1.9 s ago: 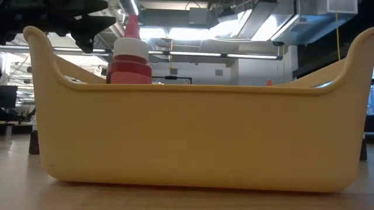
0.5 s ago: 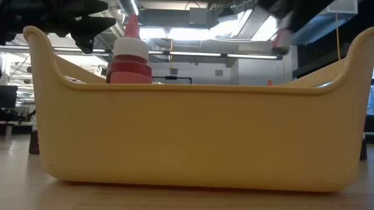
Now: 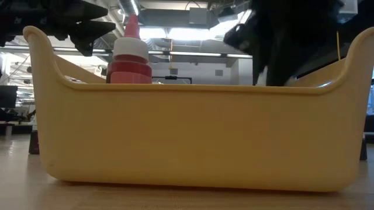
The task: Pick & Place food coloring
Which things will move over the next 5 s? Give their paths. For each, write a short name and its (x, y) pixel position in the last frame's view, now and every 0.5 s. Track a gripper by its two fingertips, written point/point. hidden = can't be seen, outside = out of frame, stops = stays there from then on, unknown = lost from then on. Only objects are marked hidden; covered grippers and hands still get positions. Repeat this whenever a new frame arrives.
yellow plastic bin: (202, 117) (217, 117) (217, 117) (217, 117) (221, 118) stops
large red squeeze bottle: (129, 94) (142, 95) (142, 95) (142, 95) (145, 96) stops
small dark food coloring bottle: hidden hidden hidden hidden hidden hidden hidden hidden hidden (295, 61) (258, 57)
robot's right gripper: (269, 89)/(260, 90) (274, 115)/(262, 114) (275, 115)/(261, 114) (275, 115)/(261, 114) (278, 88)/(253, 90) (340, 43)/(312, 52) (333, 107)/(313, 106) (335, 119)/(312, 117) (336, 135)/(325, 133) (301, 62)/(295, 63) (261, 51)/(253, 54)

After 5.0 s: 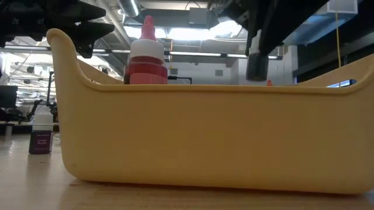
small dark food coloring bottle: (258, 57) (250, 86) hidden hidden hidden hidden hidden hidden hidden hidden hidden
robot's right gripper: (261, 51)/(253, 54) (249, 104)/(241, 104) (251, 105)/(237, 104) (295, 52)/(276, 58) (368, 92)/(346, 94) (355, 105)/(343, 102) (338, 107)/(335, 105) (336, 107)/(335, 108) (323, 106)/(323, 107) (339, 126)/(337, 123) (336, 131)/(334, 129)

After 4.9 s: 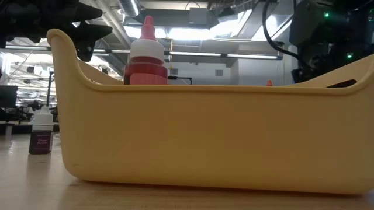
small dark bottle with red label: hidden hidden (299, 66) (277, 52) hidden hidden hidden hidden hidden hidden hidden
robot's right gripper: (336, 131)/(335, 129) (332, 130)/(331, 128) (299, 66)/(298, 69) (271, 3)/(264, 10) (287, 93)/(276, 94) (296, 121)/(279, 119) (310, 123)/(289, 122) (311, 123)/(290, 122) (311, 123)/(284, 121) (329, 60)/(300, 63) (348, 73)/(334, 75)

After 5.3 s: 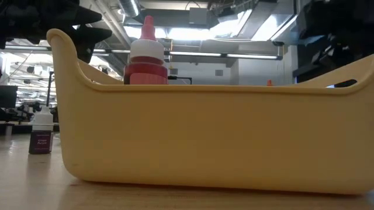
small bottle with crimson label: hidden hidden hidden hidden (331, 83) (277, 40) (254, 80) hidden hidden hidden hidden
robot's left gripper: (112, 32)/(102, 18) (112, 34)/(102, 20) (111, 35)/(102, 21) (111, 35)/(102, 22) (111, 36)/(102, 22) (111, 35)/(102, 22) (111, 35)/(102, 22) (111, 38)/(101, 25) stops
robot's right gripper: (356, 97)/(341, 100) (342, 103)/(324, 104) (348, 130)/(327, 126) (348, 143)/(334, 140) (350, 126)/(340, 125) (276, 30)/(268, 36) (254, 85)/(243, 88) (261, 131)/(249, 128) (264, 132)/(247, 128) (295, 86)/(264, 87) (359, 43)/(327, 45)

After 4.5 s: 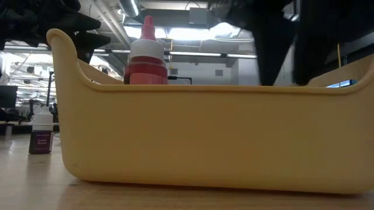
black bottle with white cap: hidden hidden hidden hidden hidden (311, 42) (267, 23) (272, 94) hidden hidden hidden
robot's right gripper: (295, 86)/(264, 87) (359, 43)/(327, 45) (373, 103)/(347, 101) outside/(349, 129) (363, 139)/(353, 137) (312, 23)/(304, 29) (273, 3)/(260, 15) (280, 110)/(266, 110) (289, 122)/(268, 120) (298, 48)/(276, 56) (322, 25)/(305, 34)

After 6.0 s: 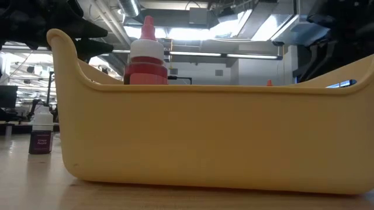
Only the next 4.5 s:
robot's left gripper: (114, 47)/(108, 34) (114, 48)/(109, 34) (114, 48)/(109, 34) (135, 30)/(135, 16) (170, 50)/(175, 42) (193, 68)/(201, 61) (194, 68)/(202, 60) (190, 71)/(200, 60) (176, 79)/(187, 73) (171, 106)/(181, 105)
robot's right gripper: (302, 83)/(297, 82) (303, 84)/(298, 83) (303, 84)/(298, 83) (298, 79)/(293, 78) (291, 69)/(286, 68) stops

